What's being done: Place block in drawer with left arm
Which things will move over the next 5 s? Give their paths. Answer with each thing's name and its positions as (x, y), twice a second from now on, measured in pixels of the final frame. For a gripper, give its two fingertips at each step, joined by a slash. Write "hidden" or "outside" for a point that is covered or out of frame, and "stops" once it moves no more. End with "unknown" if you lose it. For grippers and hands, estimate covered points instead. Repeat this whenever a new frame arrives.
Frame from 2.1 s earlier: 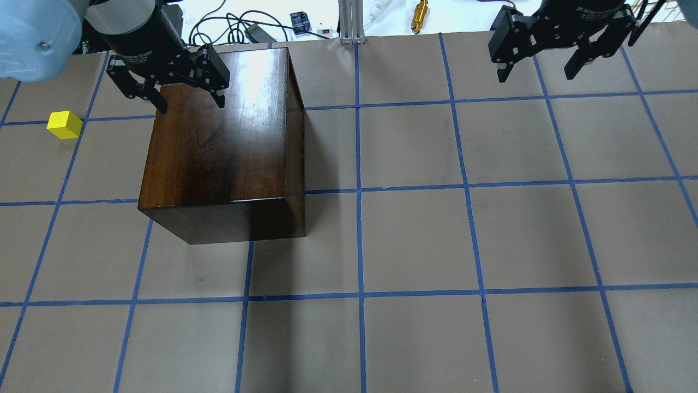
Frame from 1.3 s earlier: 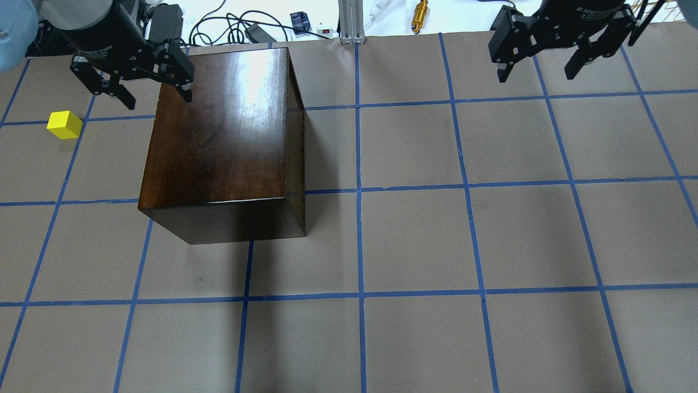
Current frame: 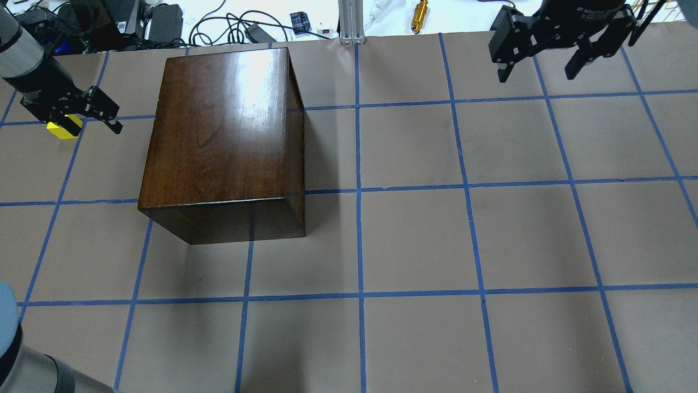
wooden drawer with dark front: hidden hidden hidden hidden hidden (196, 144) (185, 145) (173, 146) (161, 147) (150, 149) (139, 151)
robot's left gripper: (86, 134)/(123, 132) (105, 142)/(139, 138) (120, 145)/(152, 139) (126, 151)/(157, 145) (129, 153)/(160, 146) (129, 152)/(160, 146) (121, 149)/(152, 143) (100, 151)/(132, 144) (89, 156)/(120, 147) (81, 159)/(111, 149) (67, 162)/(98, 152)

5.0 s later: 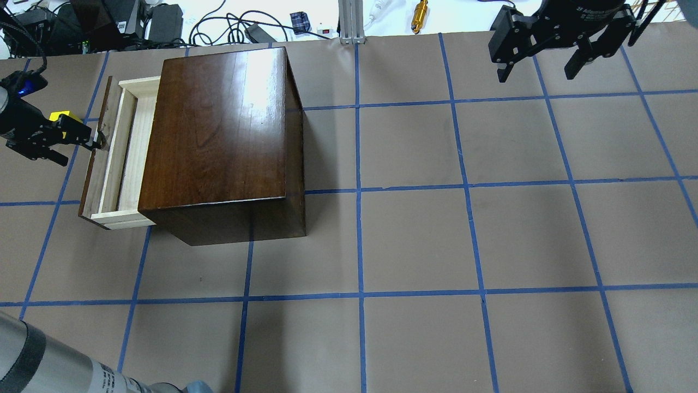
robot's left gripper: (68, 162)/(99, 151) (61, 164)/(92, 153) (60, 164)/(91, 152) (59, 163)/(90, 151) (33, 146)/(67, 134) (13, 131)/(48, 126) outside/(25, 121) outside/(16, 125) outside/(13, 124) (19, 100)/(21, 129) (42, 102)/(39, 131)

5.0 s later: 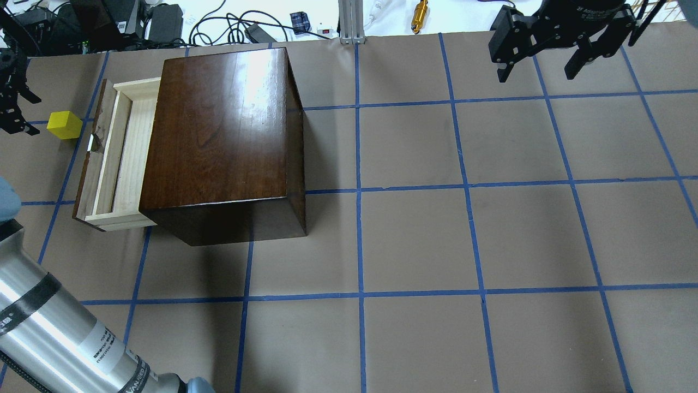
yellow block: (64, 124) (64, 124) (64, 124) (64, 124) (64, 124) (64, 124) (61, 112) (57, 98) (76, 104) (109, 121) (127, 137)
robot's left gripper: (41, 102)/(38, 131) (54, 102)/(49, 131) (61, 106)/(56, 135) (69, 112)/(64, 140) (73, 120)/(69, 139) (72, 121)/(69, 137) (65, 107)/(62, 124) (61, 90)/(57, 108) (82, 99)/(79, 118) (120, 117)/(117, 137) (136, 133)/(132, 153)

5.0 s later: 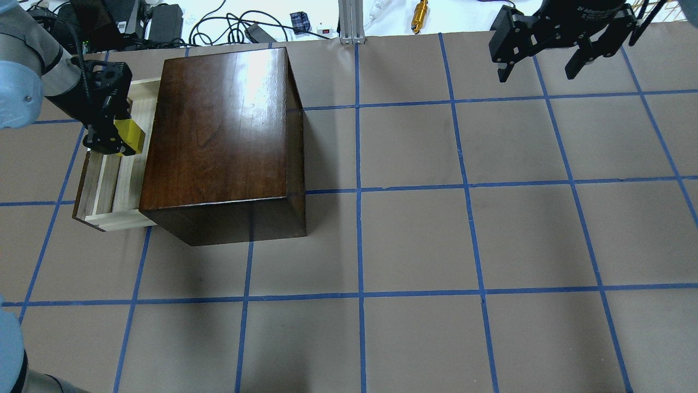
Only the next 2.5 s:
robot's left gripper: (136, 133)/(132, 153) (138, 137)/(134, 157) (141, 138)/(135, 167) (127, 121)/(123, 154) (111, 99)/(122, 129) (126, 96)/(154, 120)

